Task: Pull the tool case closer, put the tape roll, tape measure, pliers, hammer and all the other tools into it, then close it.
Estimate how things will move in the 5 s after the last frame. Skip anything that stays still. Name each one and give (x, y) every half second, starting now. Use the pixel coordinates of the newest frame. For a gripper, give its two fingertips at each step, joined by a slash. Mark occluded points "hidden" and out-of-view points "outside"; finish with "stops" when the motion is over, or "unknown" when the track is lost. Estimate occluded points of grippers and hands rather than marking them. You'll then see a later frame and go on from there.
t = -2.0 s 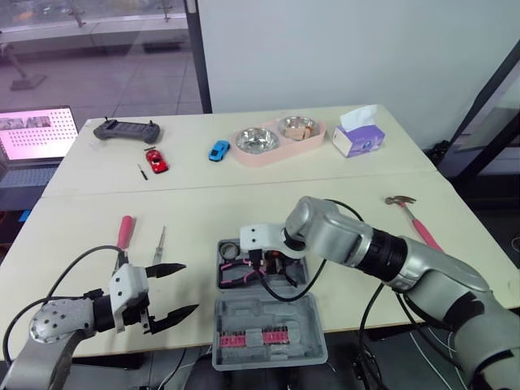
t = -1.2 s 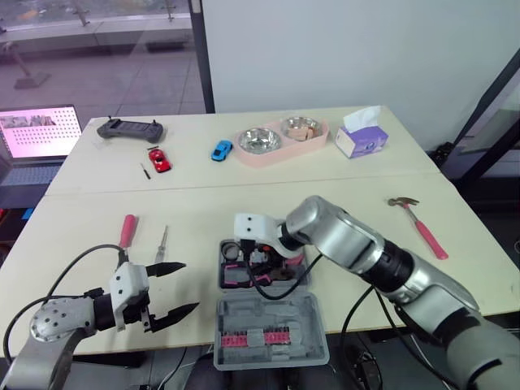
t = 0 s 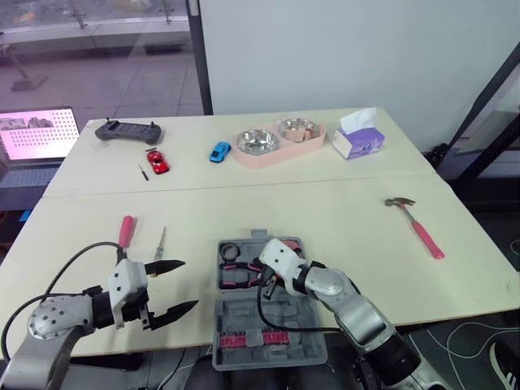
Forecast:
grey tool case: (267, 304) (269, 307) (269, 308) (269, 307) (269, 306) (270, 305) (271, 304) (273, 301) (272, 296) (269, 295) (265, 286)
pink and black pliers: (257, 275) (259, 279) (259, 279) (258, 278) (258, 278) (259, 277) (261, 276) (265, 273) (266, 268) (266, 266) (260, 260)
black tape roll: (230, 252) (233, 256) (233, 256) (232, 255) (232, 254) (233, 252) (234, 252) (239, 248) (244, 242) (244, 241) (237, 236)
pink tape measure: (288, 252) (289, 256) (290, 257) (290, 255) (290, 254) hidden (293, 253) (298, 253) (301, 252) (301, 251) (292, 243)
pink-handled hammer: (414, 225) (414, 233) (415, 233) (416, 230) (418, 230) (421, 228) (424, 229) (426, 231) (424, 230) (421, 229) (415, 227)
left gripper: (186, 262)/(199, 300) (186, 263)/(199, 300) (186, 263)/(199, 300) (186, 263)/(199, 301) (187, 265)/(200, 303) (199, 278)/(206, 302) (212, 290)/(214, 293) (227, 286)/(229, 289) (232, 279)/(234, 282) (230, 275)/(232, 279) (226, 271)/(228, 273)
right gripper: (253, 266)/(255, 261) (253, 274)/(254, 269) (252, 276)/(254, 272) (253, 277)/(254, 272) (253, 279)/(254, 275) (286, 274)/(288, 271) (324, 297)/(326, 294) (307, 286)/(308, 282) (311, 284)/(312, 280) (319, 290)/(321, 286) (302, 274)/(304, 270)

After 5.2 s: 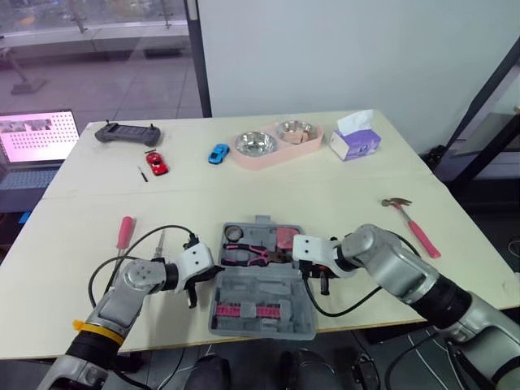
grey tool case: (263, 280) (260, 266) (261, 263) (262, 266) (262, 267) (262, 267) (262, 267) (262, 267) (264, 267) (272, 268) (280, 269)
pink and black pliers: (256, 256) (253, 244) (251, 242) (252, 245) (252, 245) (252, 245) (252, 245) (252, 245) (254, 245) (263, 245) (272, 245)
black tape roll: (233, 233) (229, 224) (226, 224) (227, 226) (228, 226) (227, 226) (227, 226) (227, 226) (229, 226) (238, 225) (247, 224)
pink tape measure: (288, 238) (282, 226) (279, 223) (279, 225) (280, 226) (280, 225) (280, 225) (280, 225) (282, 225) (292, 227) (301, 228)
thin clear tester screwdriver: (158, 252) (159, 251) (160, 252) (160, 252) (159, 252) (158, 252) (158, 253) (158, 253) (160, 253) (169, 248) (179, 244)
pink-handled hammer: (411, 225) (412, 225) (413, 226) (414, 226) (414, 226) (414, 224) (414, 224) (414, 224) (416, 226) (429, 233) (442, 240)
left gripper: (223, 267)/(225, 270) (221, 256)/(223, 259) (221, 256)/(223, 259) (222, 259)/(224, 262) (206, 258)/(208, 261) (174, 258)/(178, 262) (128, 266)/(141, 274) (82, 274)/(104, 287) (54, 277)/(83, 292) (98, 258)/(126, 269) (142, 240)/(168, 246)
right gripper: (297, 267)/(299, 263) (293, 256)/(295, 252) (292, 252)/(294, 247) (293, 255)/(295, 251) (308, 255)/(310, 251) (335, 253)/(339, 249) (373, 261)/(386, 252) (410, 269)/(433, 254) (431, 274)/(460, 254) (381, 273)/(404, 247) (332, 271)/(348, 240)

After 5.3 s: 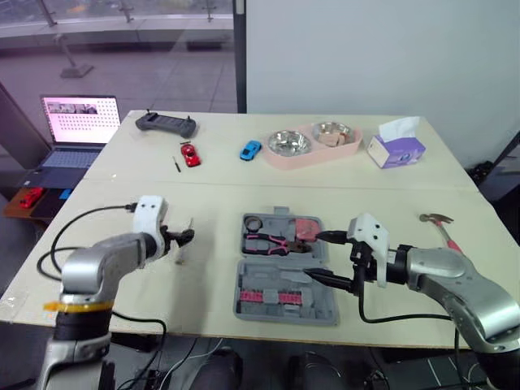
left gripper: (168, 228)/(193, 232) (179, 226)/(200, 234) (178, 234)/(196, 238) (178, 240)/(197, 243) (183, 245)/(207, 249) (182, 245)/(206, 246) (181, 246)/(204, 247) (180, 248)/(202, 248) (181, 243)/(186, 243) (186, 235)/(188, 238) (198, 232)/(200, 236)
right gripper: (302, 271)/(314, 236) (302, 272)/(316, 238) (303, 270)/(319, 236) (304, 265)/(321, 232) (305, 261)/(322, 228) (305, 260)/(322, 227) (307, 257)/(323, 225) (308, 255)/(324, 222) (308, 255)/(325, 222) (310, 257)/(326, 226) (308, 265)/(329, 236)

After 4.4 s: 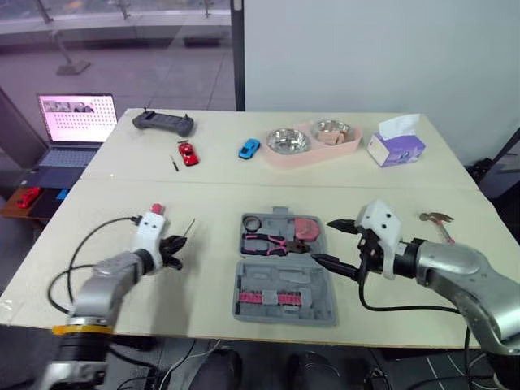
thin clear tester screwdriver: (179, 241) (187, 233) (218, 249) (249, 264) (268, 272) (271, 265) (276, 262) (277, 264) stops
left gripper: (184, 236)/(187, 239) (193, 228)/(194, 232) (220, 245)/(222, 249) (248, 262)/(249, 266) (265, 270)/(267, 274) (269, 265)/(271, 269) (274, 262)/(275, 266) (275, 264)/(275, 268) (274, 265)/(275, 269) (278, 266)/(279, 270) (281, 266)/(281, 270)
right gripper: (310, 255)/(326, 223) (307, 264)/(327, 235) (314, 270)/(336, 240) (321, 275)/(344, 246) (323, 280)/(346, 250) (318, 281)/(340, 249) stops

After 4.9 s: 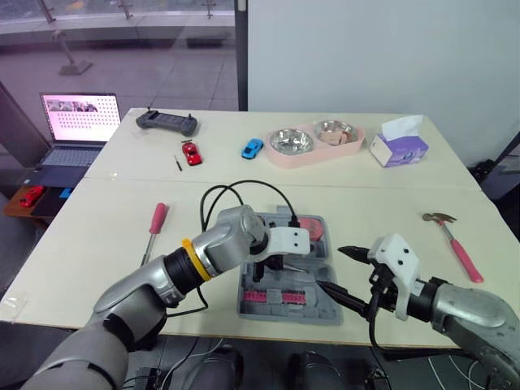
pink-handled hammer: (453, 245) (453, 244) (451, 243) (447, 241) (445, 240) (443, 239) (442, 239) (449, 242) stops
left gripper: (281, 266)/(281, 270) (281, 265)/(281, 270) (289, 253)/(281, 276) (257, 252)/(258, 256) (259, 252)/(260, 256) (262, 253)/(263, 257) (259, 232)/(264, 237) (113, 269)/(116, 271) (63, 279)/(89, 300) (111, 270)/(132, 294) (195, 260)/(211, 295)
right gripper: (315, 281)/(336, 249) (315, 281)/(337, 249) (315, 280)/(337, 249) (315, 280)/(337, 249) (318, 278)/(339, 247) (320, 276)/(342, 245) (331, 271)/(353, 241) (418, 278)/(449, 261) (447, 291)/(481, 277) (429, 286)/(464, 271) (445, 263)/(471, 257)

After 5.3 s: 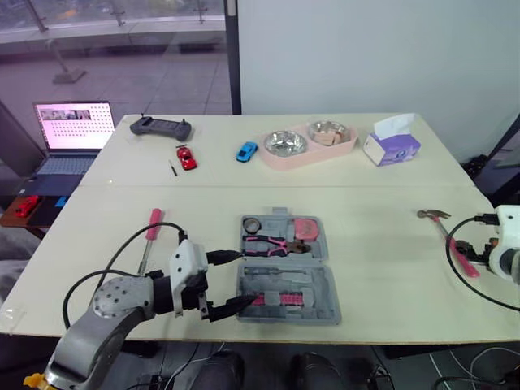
pink-handled hammer: (448, 241) (444, 238) (443, 237) (442, 236) (440, 236) (436, 232) (431, 229) (415, 249) (391, 284) (379, 288) (379, 289)
left gripper: (245, 254)/(259, 296) (254, 255)/(269, 297) (258, 257)/(274, 298) (261, 258)/(279, 299) (265, 260)/(284, 301) (263, 260)/(282, 300) (262, 259)/(281, 299) (256, 252)/(275, 291) (248, 241)/(265, 279) (242, 236)/(258, 273) (232, 235)/(248, 271)
right gripper: (455, 249)/(474, 248) (436, 243)/(466, 238) (435, 242)/(463, 237) (434, 241)/(459, 235) (432, 240)/(455, 234) (431, 236)/(448, 232) (430, 232)/(440, 230) (415, 260)/(424, 258) (392, 308)/(402, 306) (376, 300)/(391, 298) (357, 262)/(393, 263)

